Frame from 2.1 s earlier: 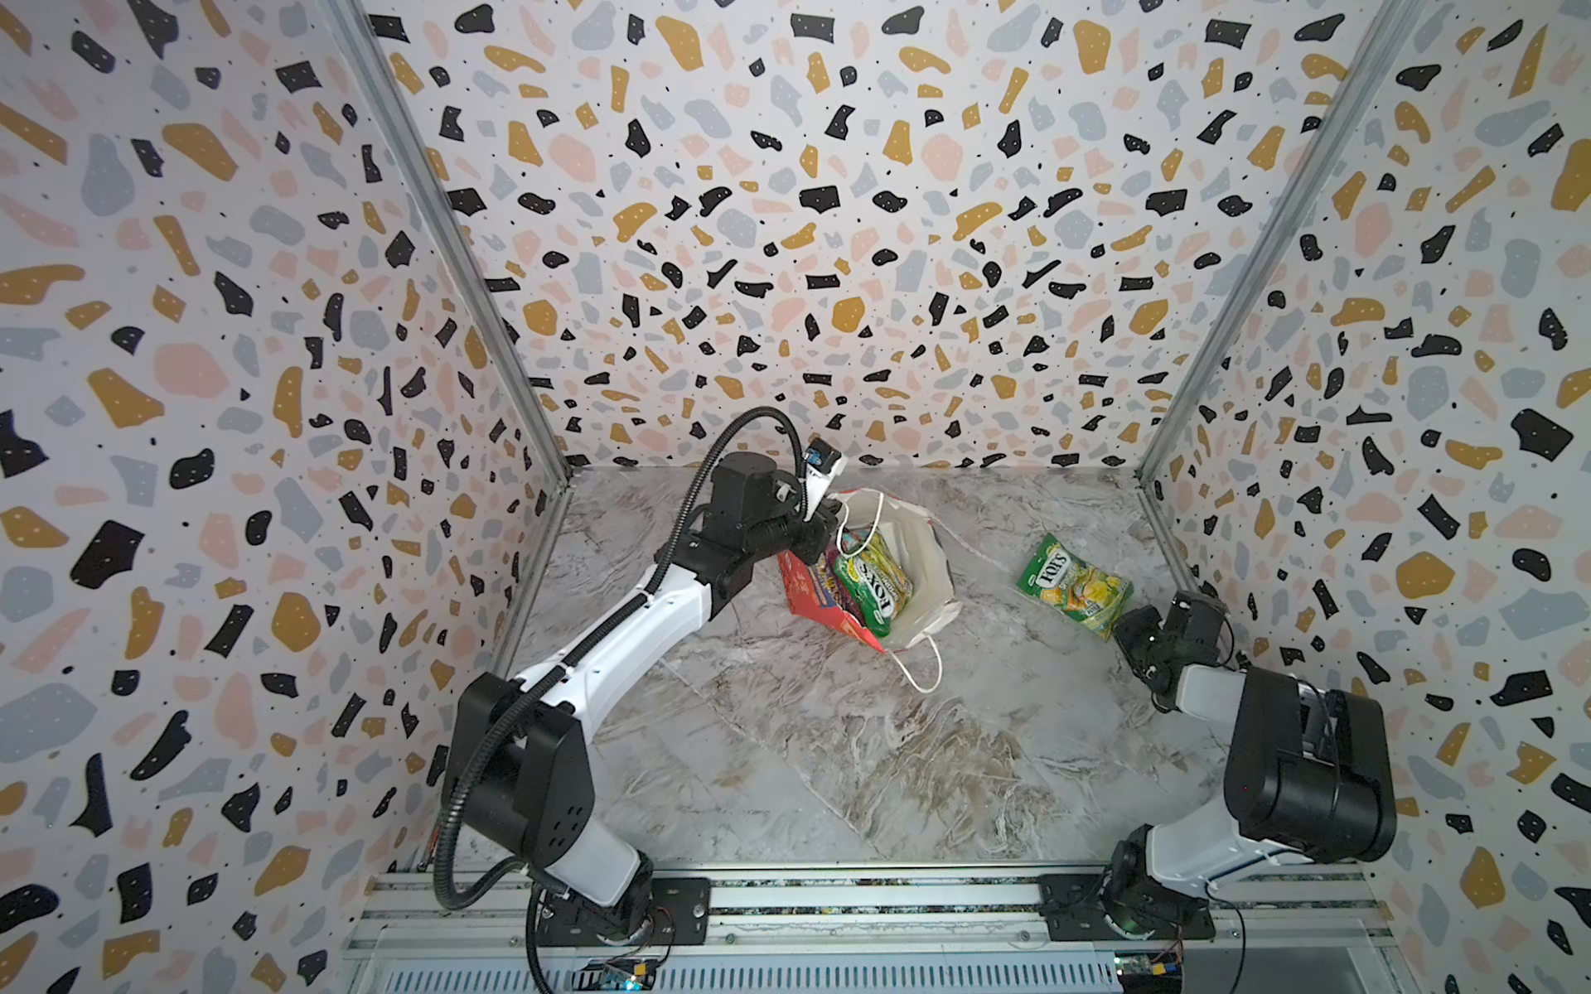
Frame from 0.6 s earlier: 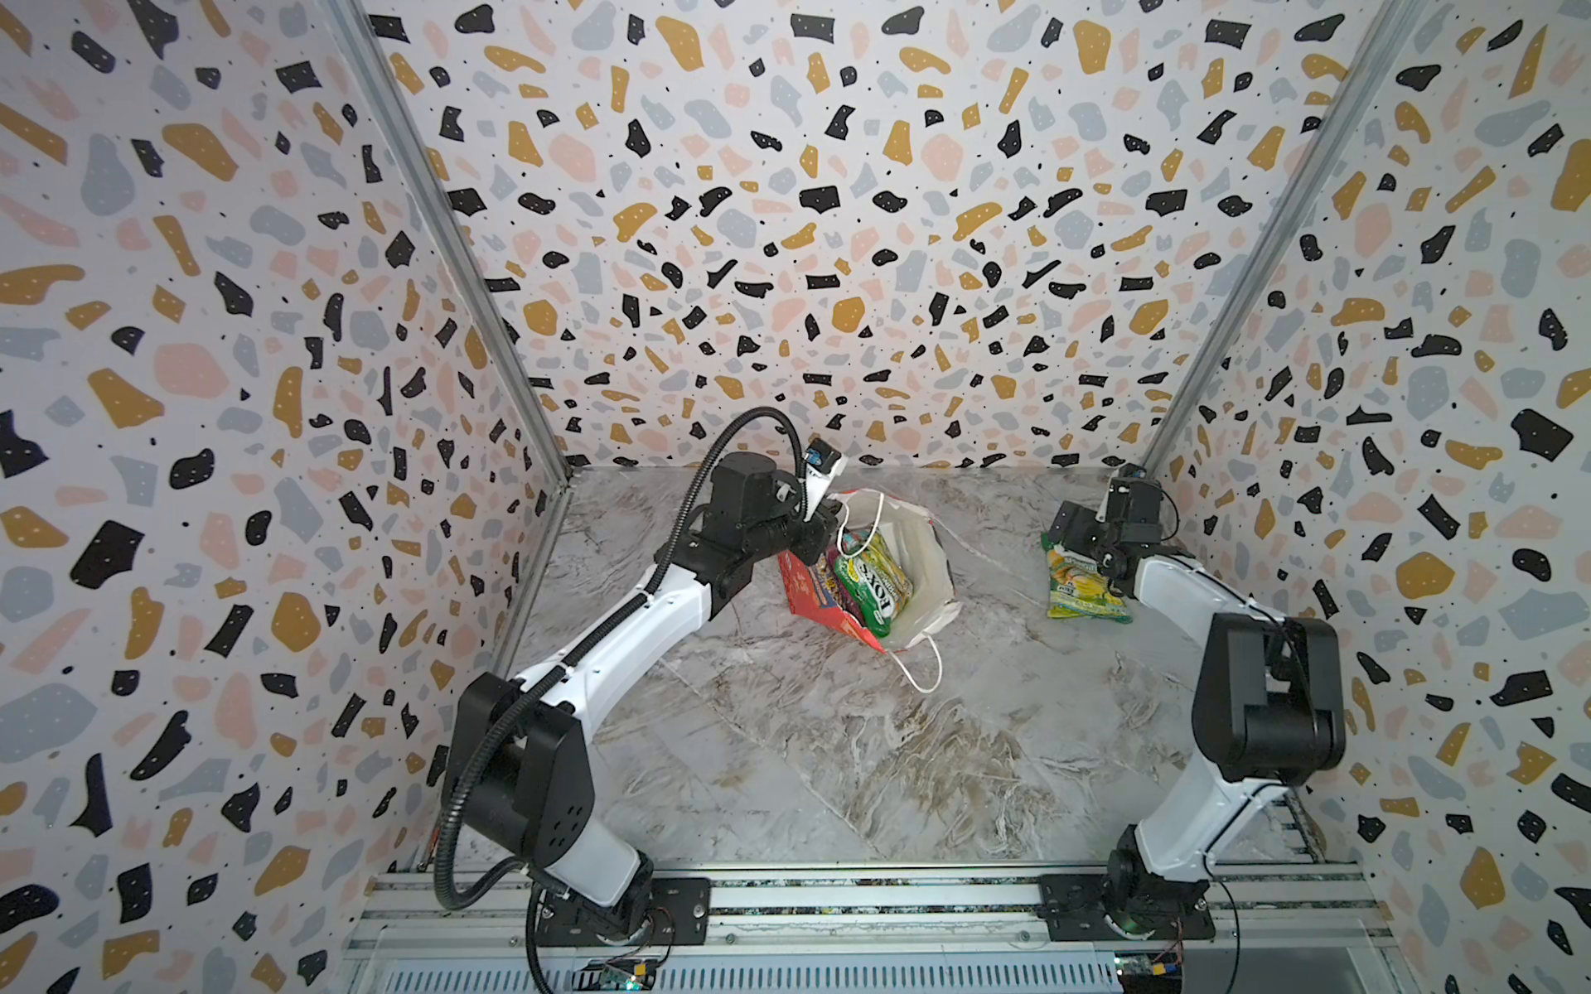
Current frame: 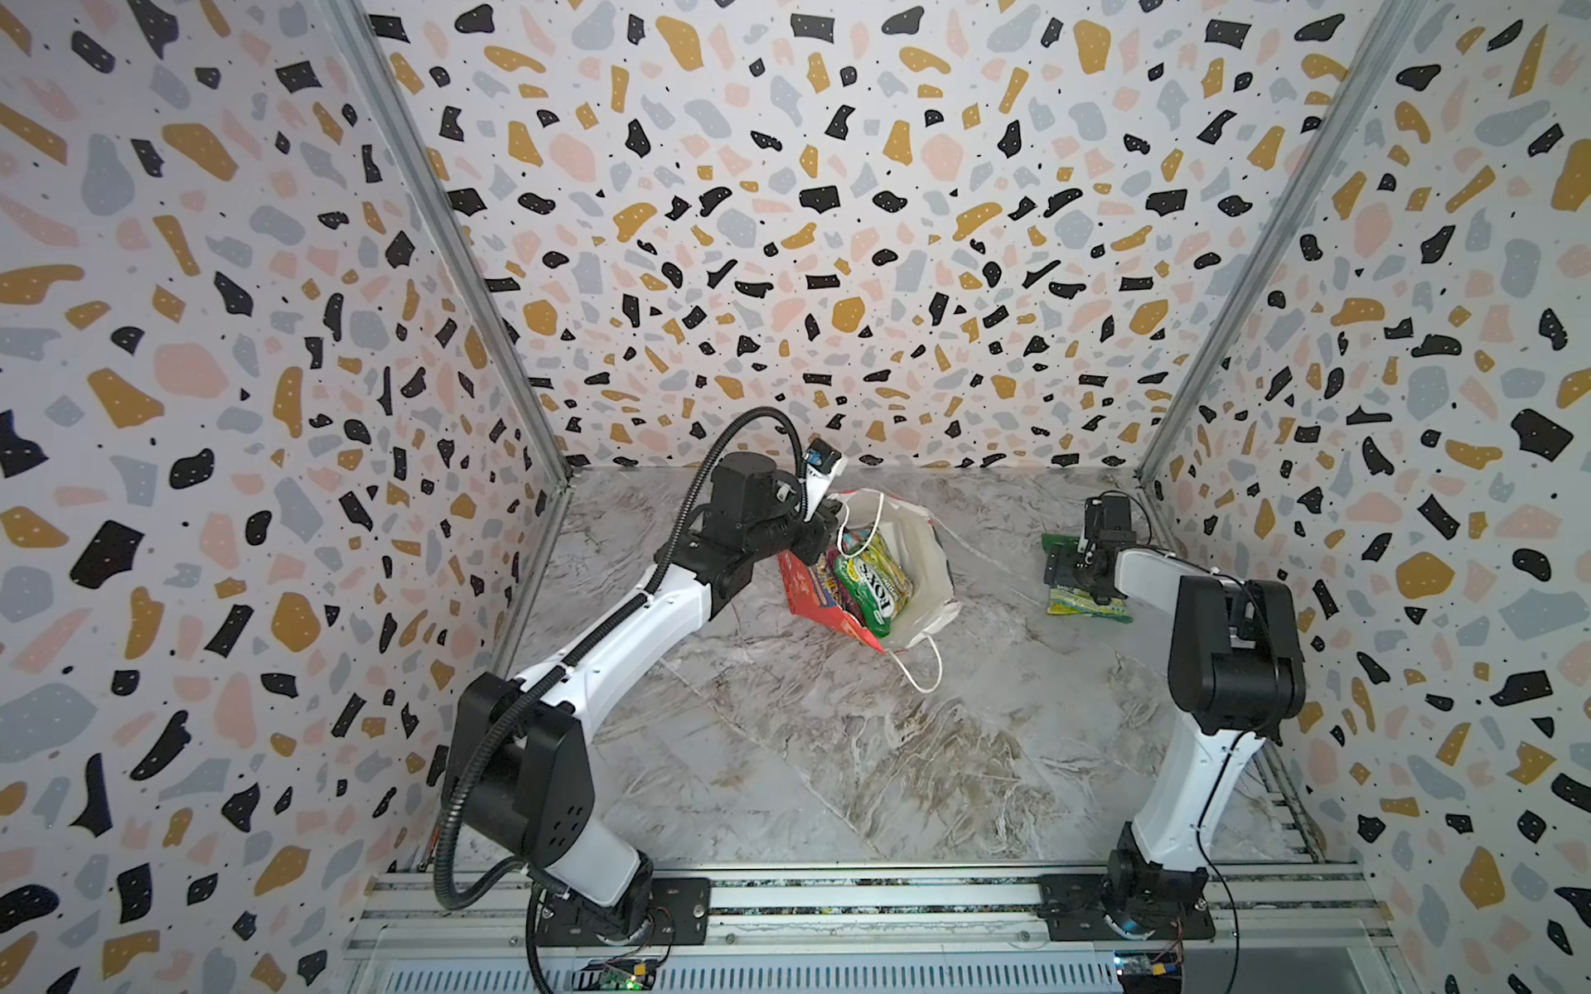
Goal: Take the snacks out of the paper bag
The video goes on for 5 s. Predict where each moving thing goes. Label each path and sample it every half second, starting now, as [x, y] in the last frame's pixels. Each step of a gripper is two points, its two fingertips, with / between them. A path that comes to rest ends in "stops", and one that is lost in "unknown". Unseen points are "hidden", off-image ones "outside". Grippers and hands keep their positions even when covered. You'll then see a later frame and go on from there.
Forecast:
robot's right gripper: [1056, 569]/[1104, 579] [1059, 569]/[1101, 573] [1045, 568]/[1080, 564] [1035, 556]/[1071, 553] [1034, 553]/[1086, 554] [1047, 574]/[1090, 575] [1058, 573]/[1092, 571] [1044, 569]/[1076, 567] [1032, 559]/[1067, 557] [976, 501]/[992, 499] [865, 599]/[876, 592]

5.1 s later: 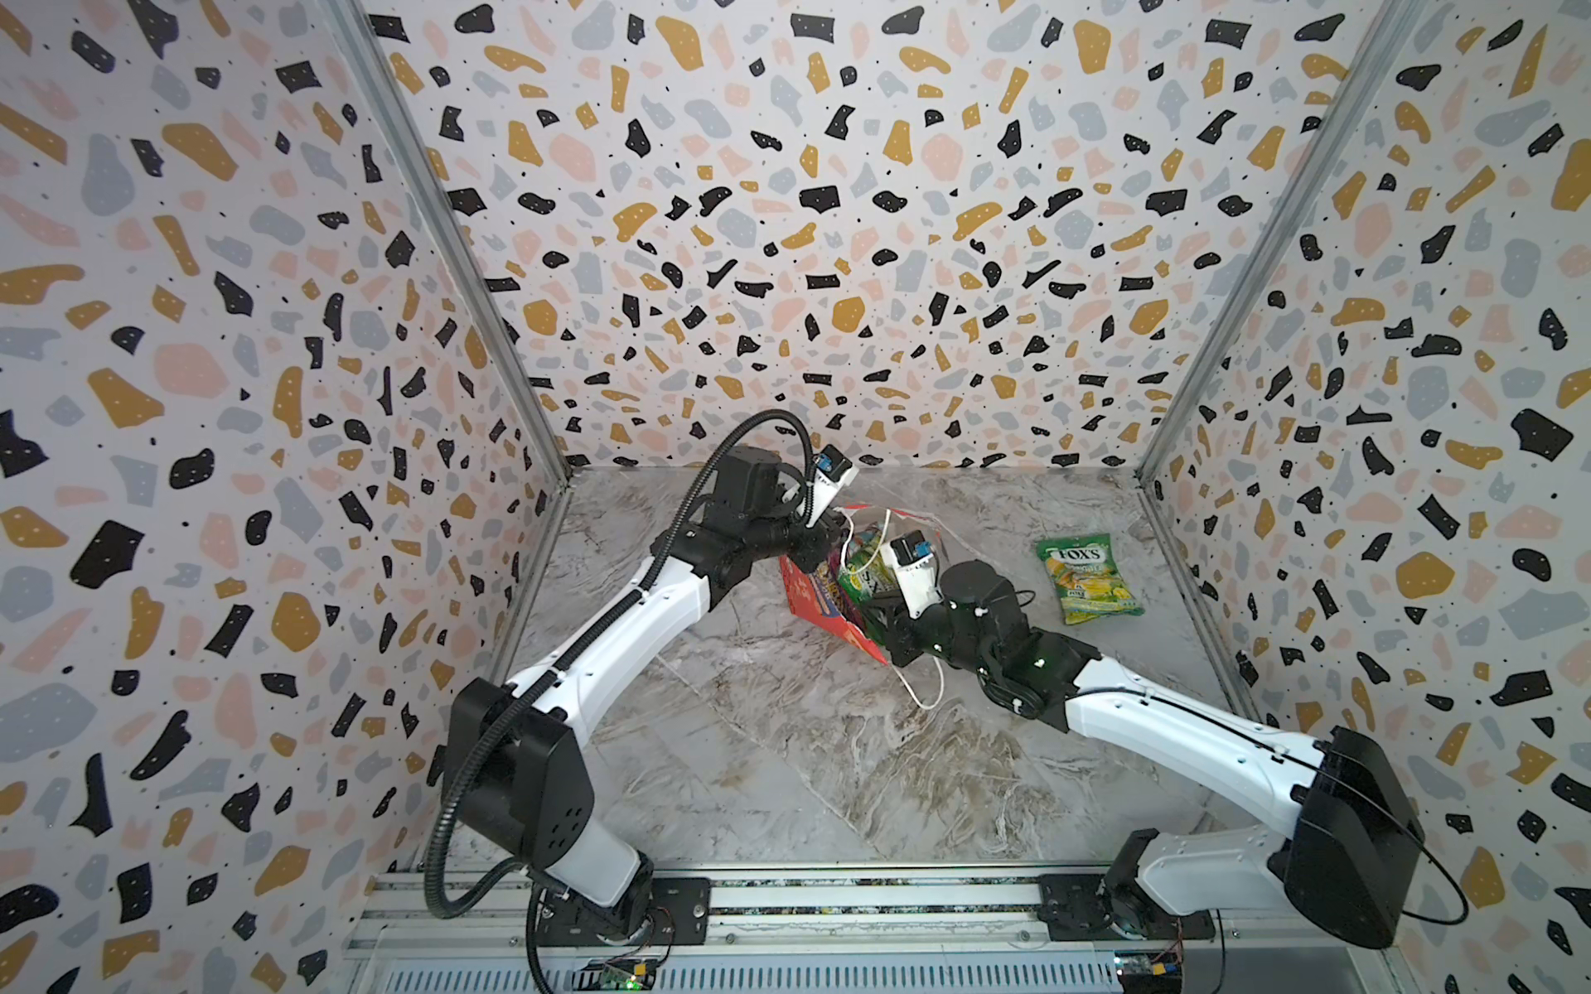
green Fox's candy packet: [870, 581] [865, 584] [865, 584] [875, 581] [885, 584] [910, 579] [915, 562] [999, 552] [1071, 562] [1100, 636] [1104, 655]
robot's right gripper: [862, 605]/[873, 599] [848, 608]/[883, 593] [849, 597]/[878, 586] [870, 584]/[873, 583] [889, 579]/[890, 578] [907, 565]/[908, 565] [931, 544]/[931, 543] [994, 531]/[995, 530] [1074, 545]/[1075, 545] [1109, 617]/[1111, 617] [1081, 633]/[1082, 633]

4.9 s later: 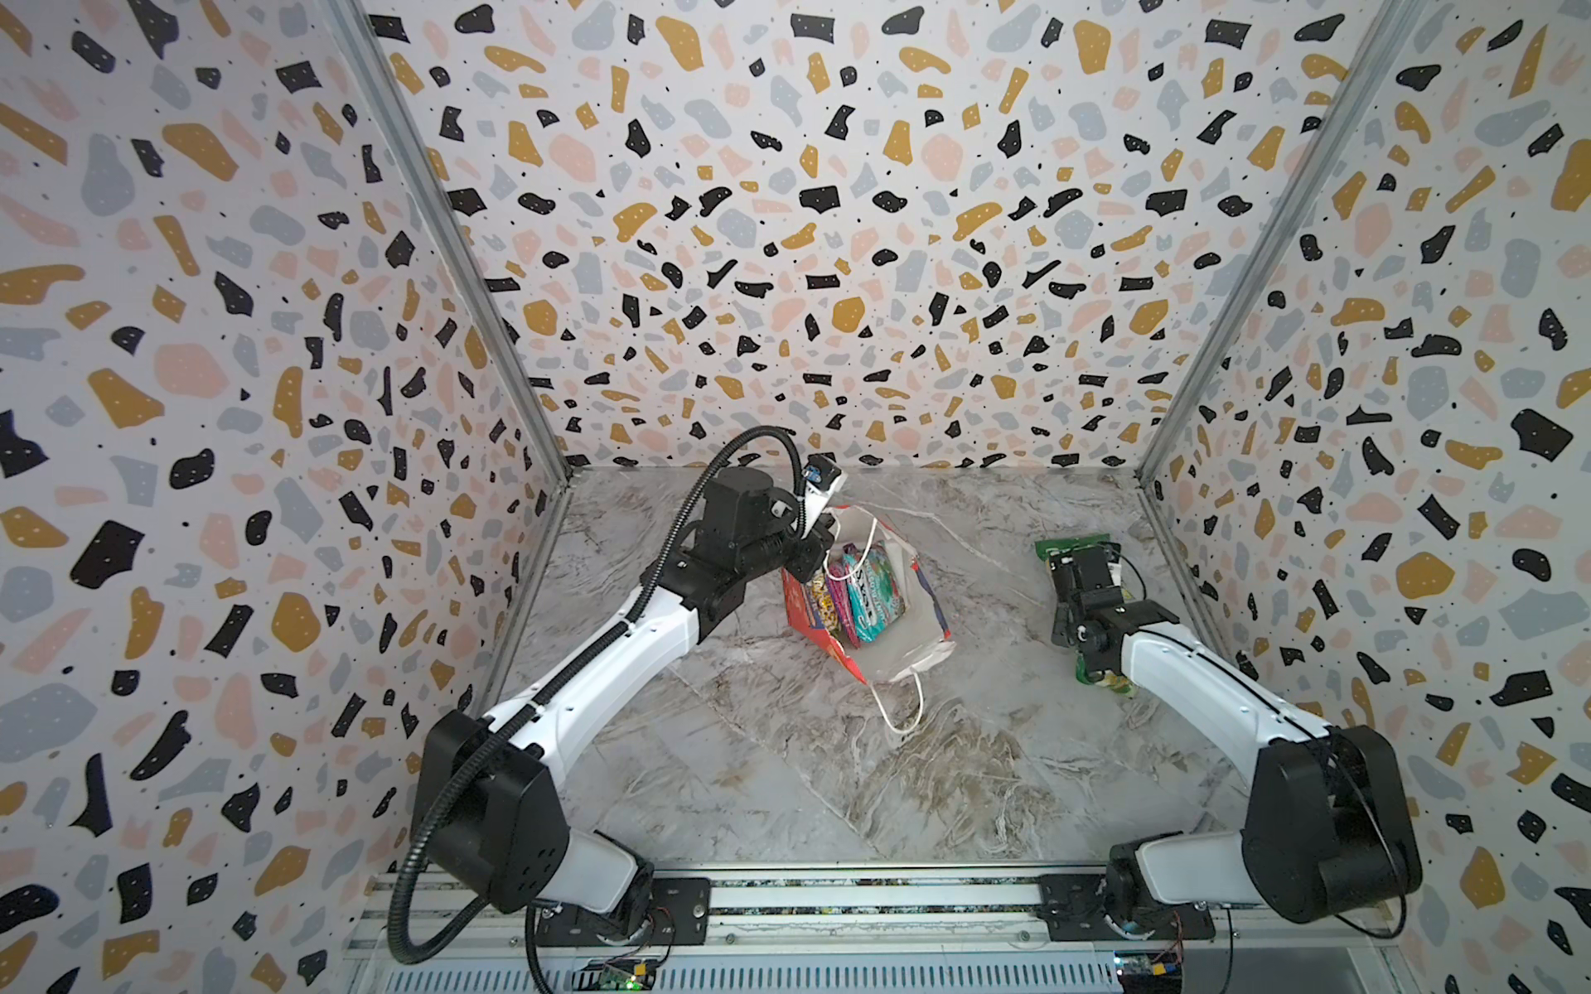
robot's left gripper: [834, 518]/[836, 519] [834, 518]/[836, 519] [835, 516]/[836, 517] [835, 515]/[836, 517] [835, 515]/[836, 516] [846, 521]/[847, 523] [854, 540]/[855, 542] [863, 552]/[864, 554] stops
robot's right gripper: [1096, 625]/[1097, 625] [1068, 653]/[1069, 653] [1073, 657]/[1074, 656] [1067, 650]/[1082, 649] [1021, 604]/[1045, 604] [914, 584]/[916, 583] [857, 633]/[857, 632] [848, 640]/[850, 639] [844, 645]/[862, 632] [827, 627]/[852, 612] [847, 610]/[847, 610]

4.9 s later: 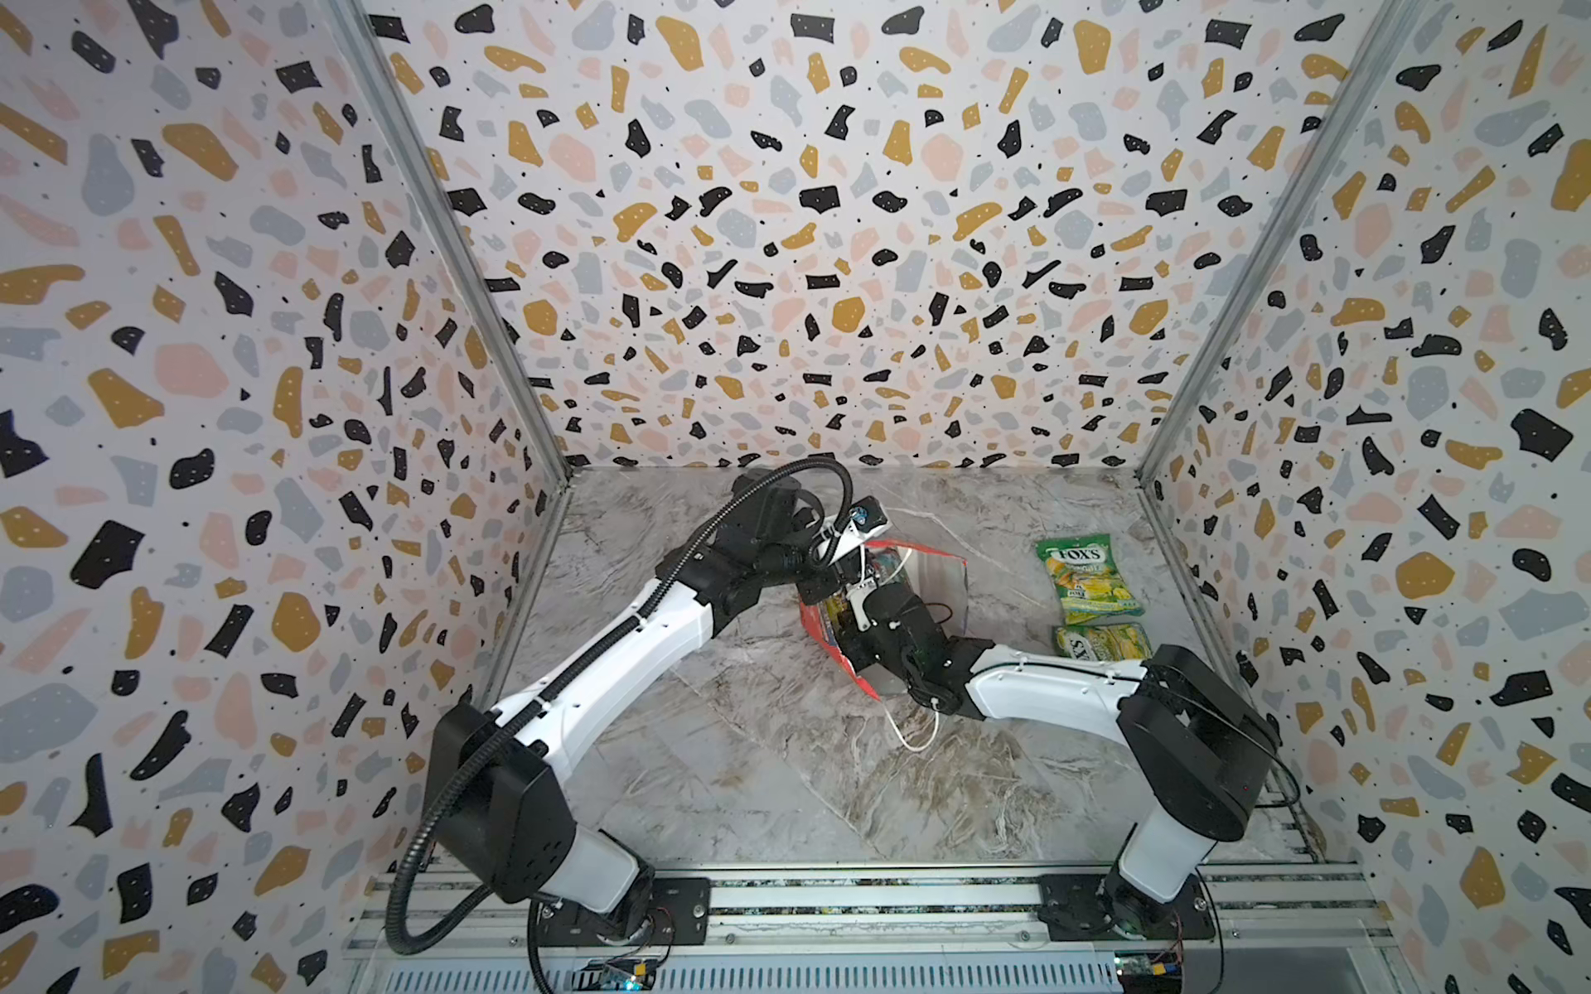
yellow snack packet: [840, 609] [847, 607] [859, 605] [875, 595] [899, 586] [922, 583] [955, 518] [970, 494] [975, 504] [993, 530] [1015, 557]
robot's left gripper: [863, 552]/[864, 553] [862, 549]/[863, 551] [860, 545]/[861, 547] [855, 537]/[856, 538] [853, 534]/[855, 536] [849, 532]/[849, 533] [839, 530]/[840, 531] [823, 527]/[825, 529] stops
robot's right gripper: [841, 614]/[848, 611] [854, 600]/[855, 600] [873, 612]/[874, 612] [890, 608]/[891, 608] [926, 595]/[927, 594] [949, 597]/[950, 596] [978, 544]/[978, 543] [989, 501]/[990, 501] [971, 496]/[972, 495] [993, 529]/[994, 529] [1002, 547]/[1002, 547]

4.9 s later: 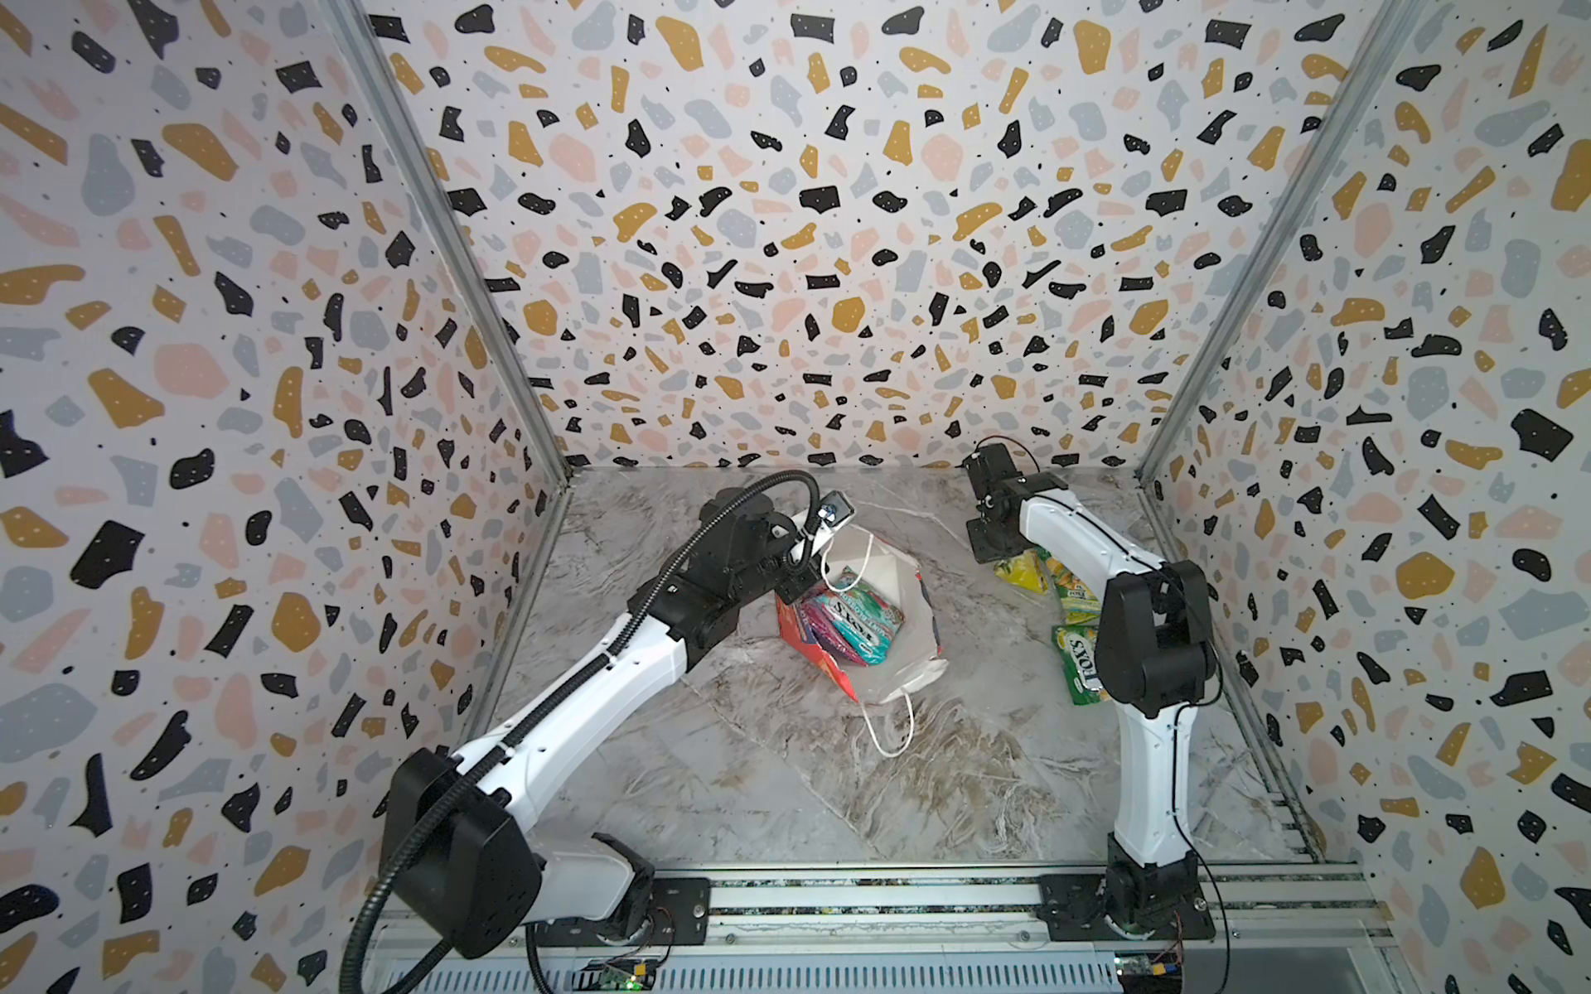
robot's right gripper: [1001, 547]/[1002, 547] [995, 548]/[1008, 545] [983, 545]/[1008, 541] [984, 513]/[1018, 516] [992, 526]/[1036, 529] [990, 551]/[1030, 553] [989, 557]/[1027, 558] [1001, 566]/[1039, 569] [1001, 540]/[1040, 544] [980, 521]/[999, 521] [918, 594]/[922, 591]

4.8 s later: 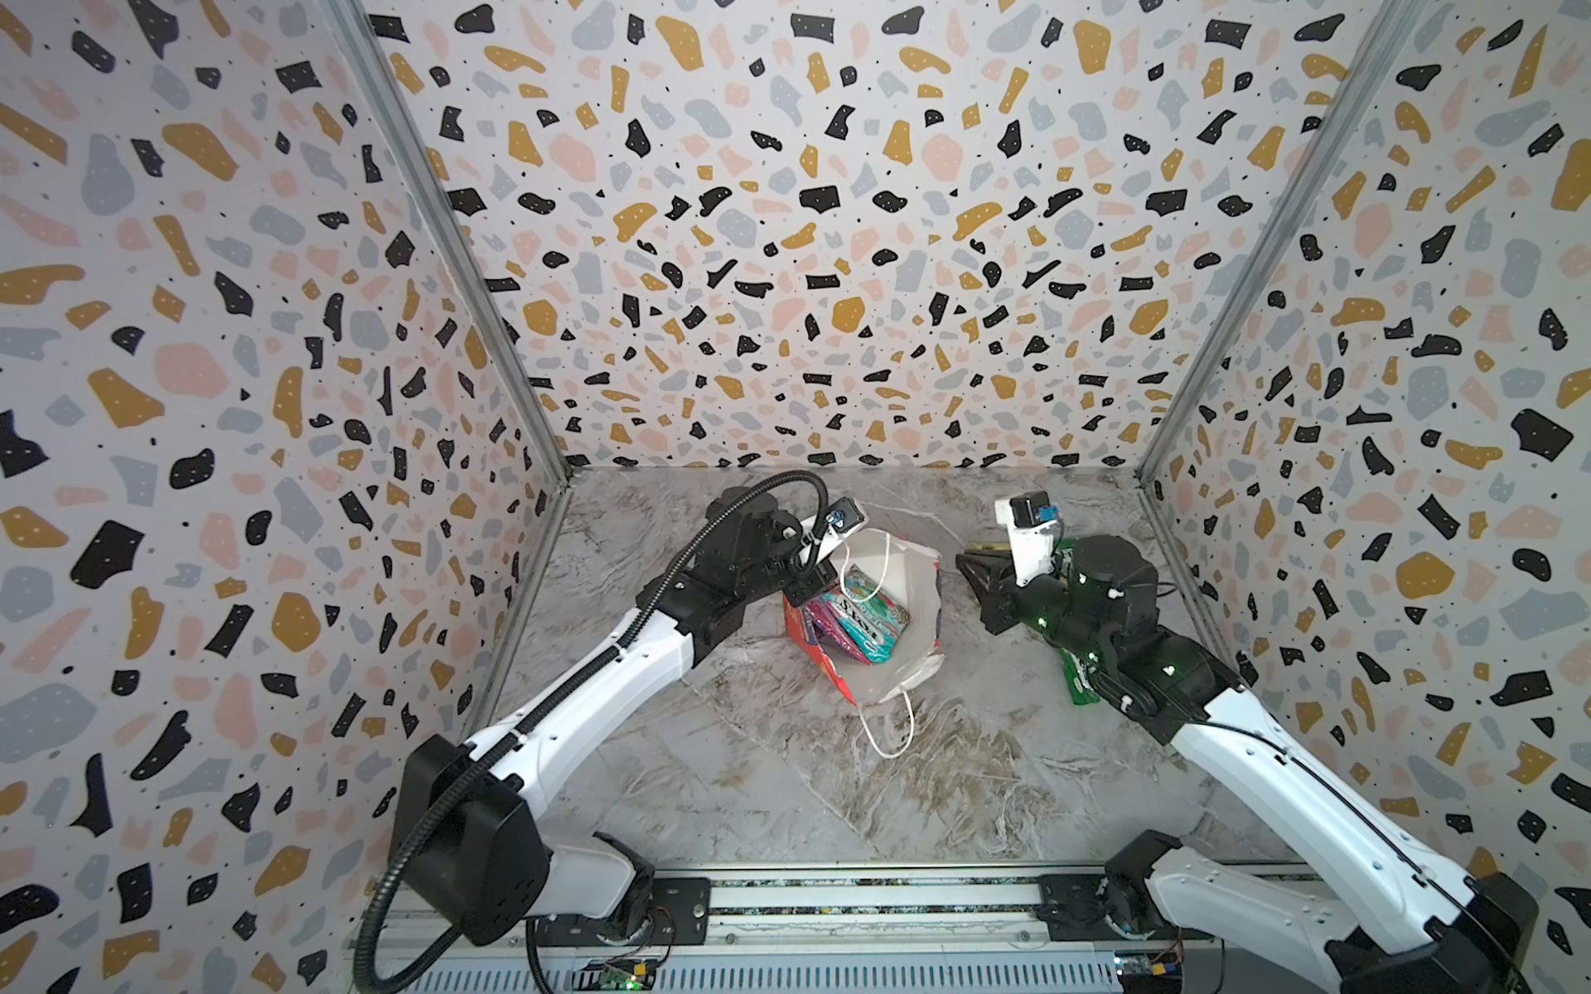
robot's right gripper: [955, 560]/[962, 557] [871, 633]/[871, 632] [855, 642]/[856, 641] [855, 638]/[855, 638] [858, 634]/[858, 633] [842, 667]/[842, 666] [855, 627]/[856, 626] [843, 634]/[862, 619] [839, 636]/[866, 617] [855, 618]/[856, 617] [858, 614]/[859, 613]

